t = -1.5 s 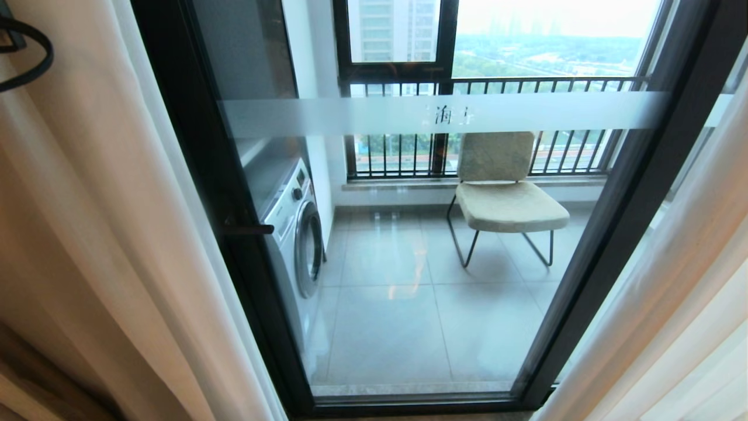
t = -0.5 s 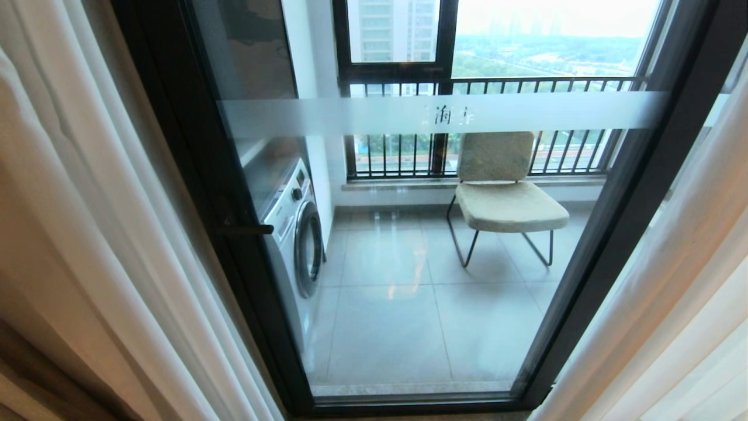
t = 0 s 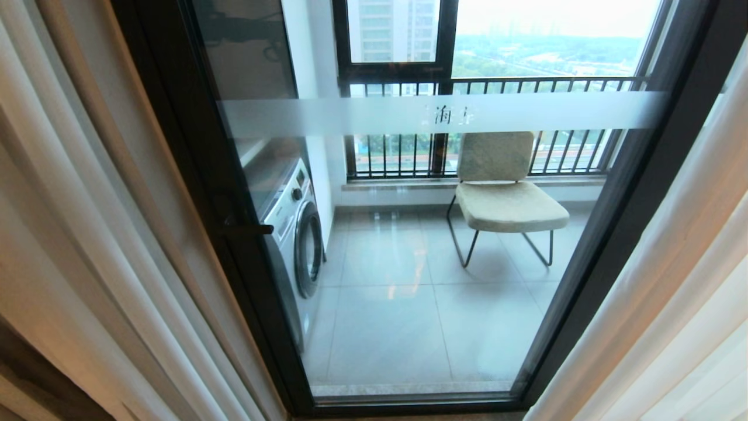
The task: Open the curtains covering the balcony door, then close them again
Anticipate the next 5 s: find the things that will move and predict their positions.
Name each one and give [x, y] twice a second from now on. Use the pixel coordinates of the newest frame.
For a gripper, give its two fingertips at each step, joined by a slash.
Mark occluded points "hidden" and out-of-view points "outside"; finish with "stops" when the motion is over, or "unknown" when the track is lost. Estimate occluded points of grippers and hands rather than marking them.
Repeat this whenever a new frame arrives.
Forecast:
sheer white curtain: [84, 243] [72, 280] [60, 317] [52, 341] [56, 327] [61, 316] [64, 309] stops

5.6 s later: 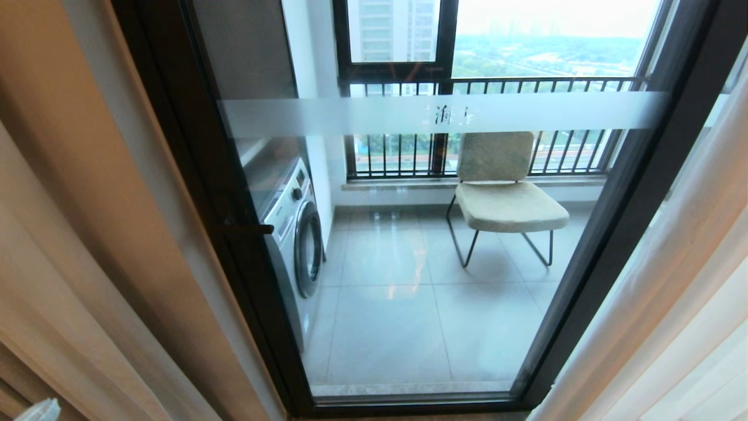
sheer white curtain: [68, 304] [67, 304] [67, 304] [68, 304] [68, 304] [68, 304] [67, 307] [58, 331] [52, 352] [47, 364] [44, 368]
sheer white curtain: [680, 311] [680, 311] [680, 311] [680, 311] [680, 311] [680, 311] [678, 306] [665, 267] [643, 240] [624, 227] [615, 222]

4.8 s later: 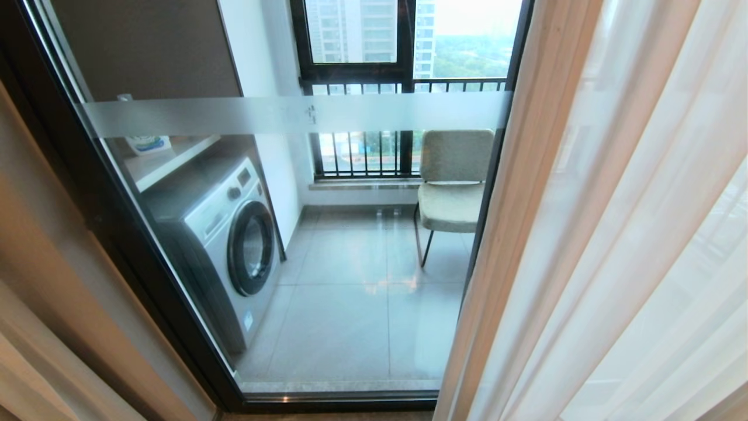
right gripper: outside outside outside outside outside outside outside [669, 57]/[694, 41] [591, 35]/[631, 23] [532, 35]/[588, 27] [521, 40]/[568, 35]

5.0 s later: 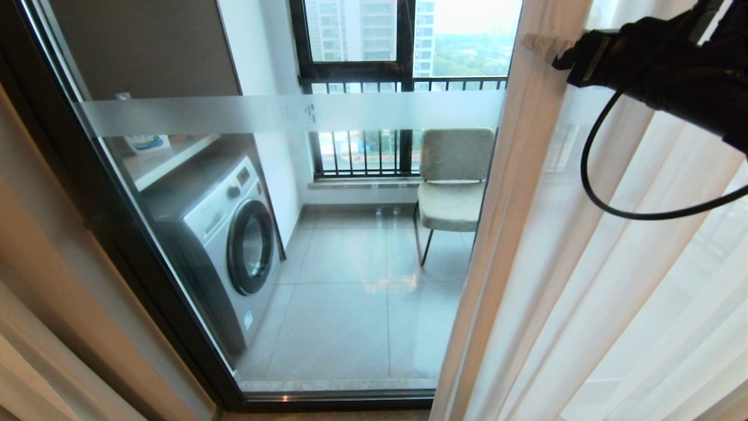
sheer white curtain: [610, 222] [609, 222] [610, 222] [612, 222] [620, 226] [635, 233] [645, 238] [652, 240] stops
right gripper: [521, 40]/[568, 35] [512, 30]/[561, 27] [513, 21]/[555, 19] [530, 13]/[551, 11] outside outside outside outside outside outside outside

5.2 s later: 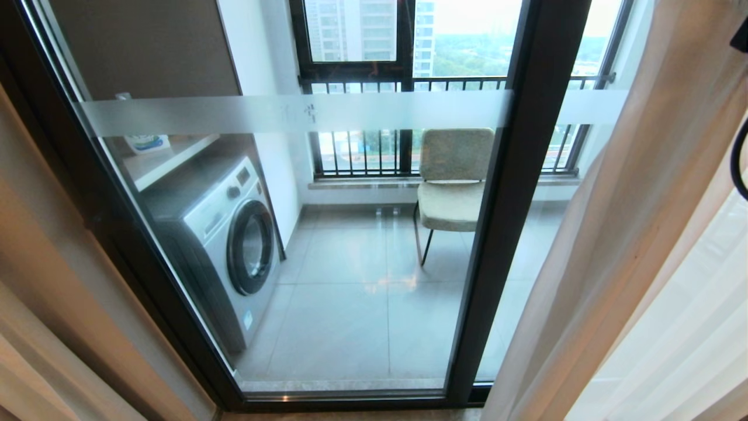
sheer white curtain: [44, 368] [42, 374] [39, 379] [34, 389] [28, 395] [22, 402] [15, 408] [10, 412] [6, 415] hidden hidden
sheer white curtain: [653, 241] [642, 235] [631, 229] [609, 219] [596, 213] [591, 211] [583, 208] [572, 204] [560, 202] [543, 197] [538, 196]

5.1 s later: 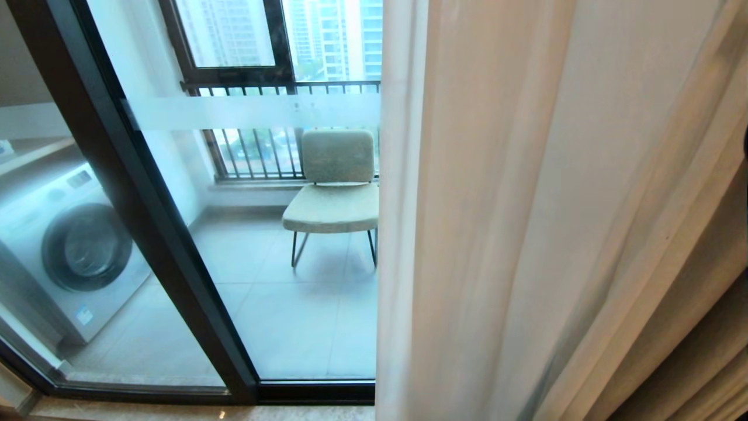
sheer white curtain: [538, 196] [545, 196] [564, 197] [567, 200] [589, 210] [612, 221] [629, 227] [624, 215] [595, 200] [565, 192] [556, 192]

